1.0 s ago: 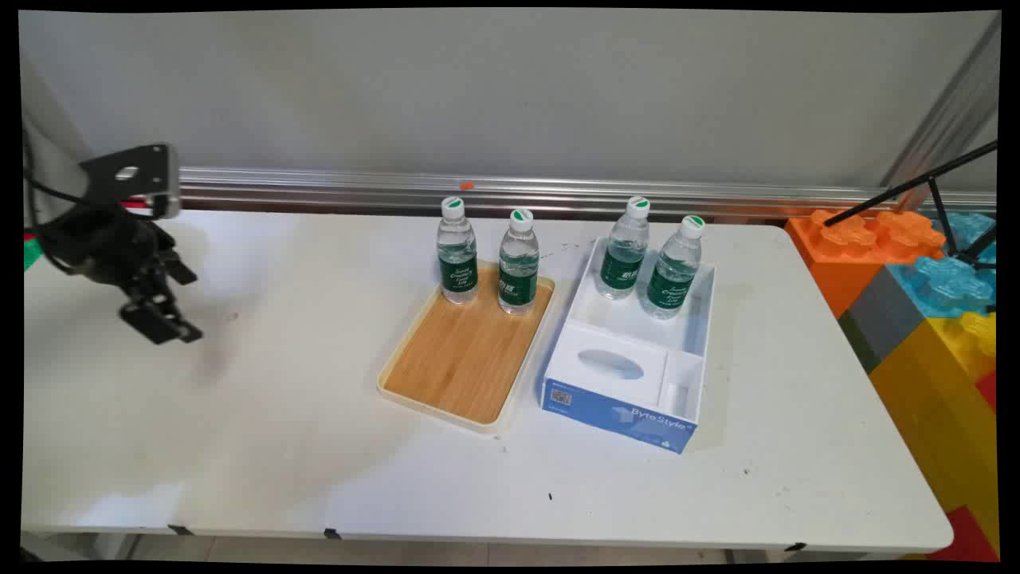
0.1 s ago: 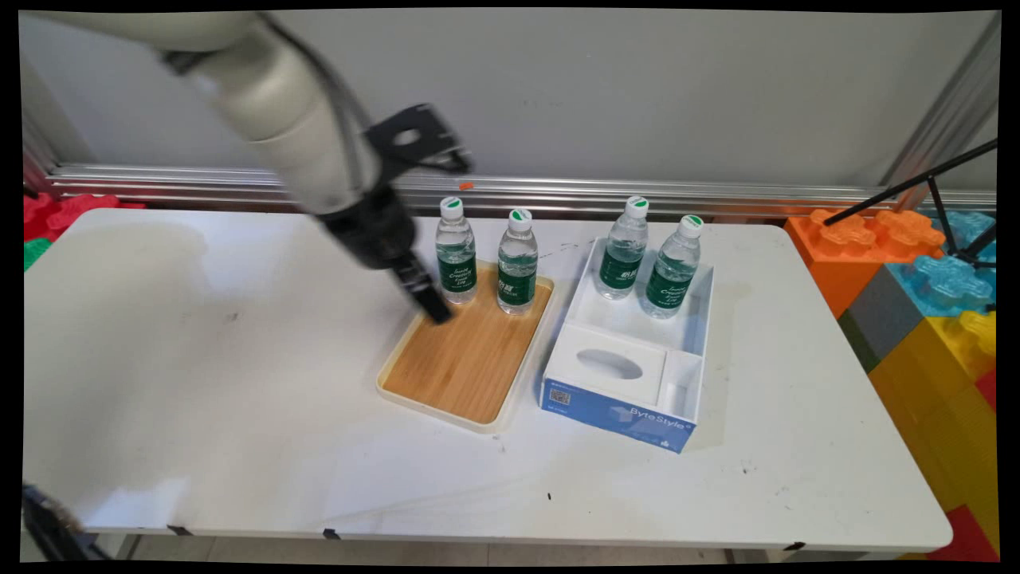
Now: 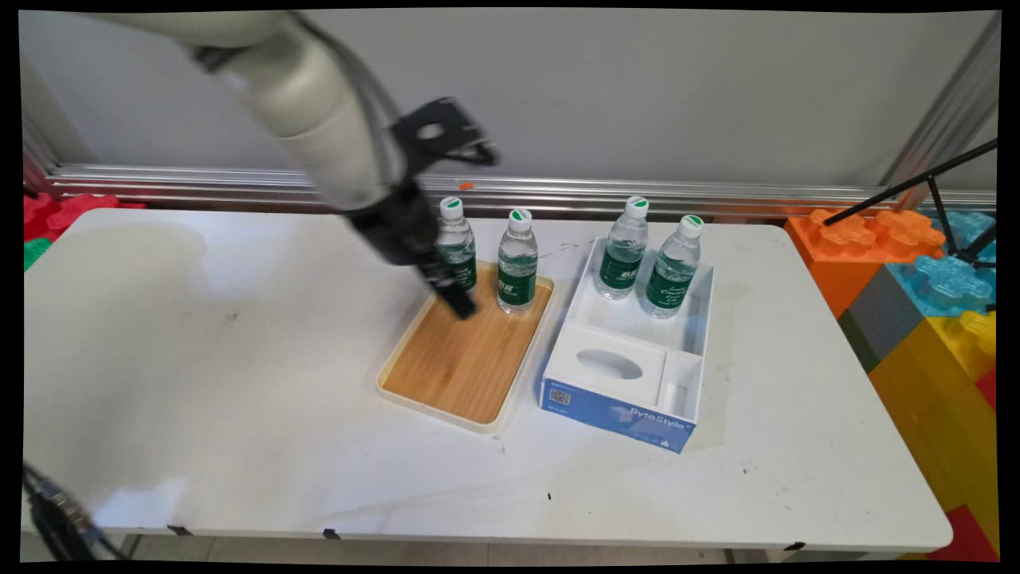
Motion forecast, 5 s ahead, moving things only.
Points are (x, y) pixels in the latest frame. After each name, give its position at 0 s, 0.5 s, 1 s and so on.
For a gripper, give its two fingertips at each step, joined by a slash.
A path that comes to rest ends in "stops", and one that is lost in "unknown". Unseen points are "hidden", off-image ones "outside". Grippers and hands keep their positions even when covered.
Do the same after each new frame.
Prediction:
black robot gripper: (469, 314)/(454, 279) (607, 278)/(591, 245) (682, 268)/(661, 236) (704, 280)/(680, 243) (712, 293)/(684, 252) (716, 296)/(685, 255) (713, 295)/(681, 255) (711, 295)/(678, 255) (701, 290)/(681, 260) (698, 292)/(678, 261) (708, 293)/(687, 263)

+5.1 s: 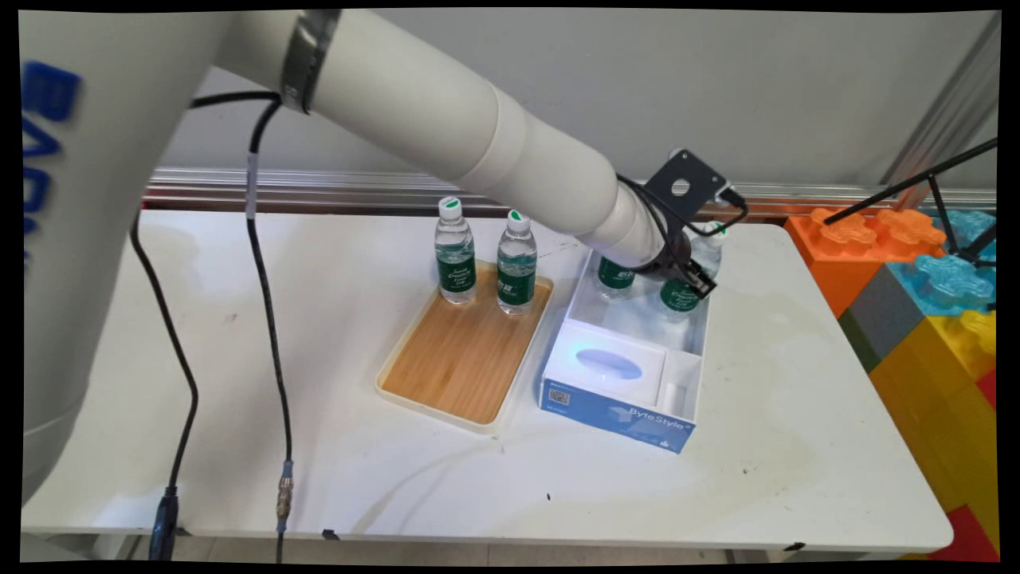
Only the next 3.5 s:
water bottle with green label: (690, 276) (698, 264) (688, 255) (645, 242) (602, 230) (518, 247) (484, 273) (480, 296)
black robot gripper: (709, 293)/(688, 263) (717, 280)/(696, 251) (709, 268)/(688, 241) (661, 254)/(644, 226) (612, 241)/(599, 211) (523, 259)/(515, 227) (486, 283)/(482, 252) (482, 306)/(480, 274)

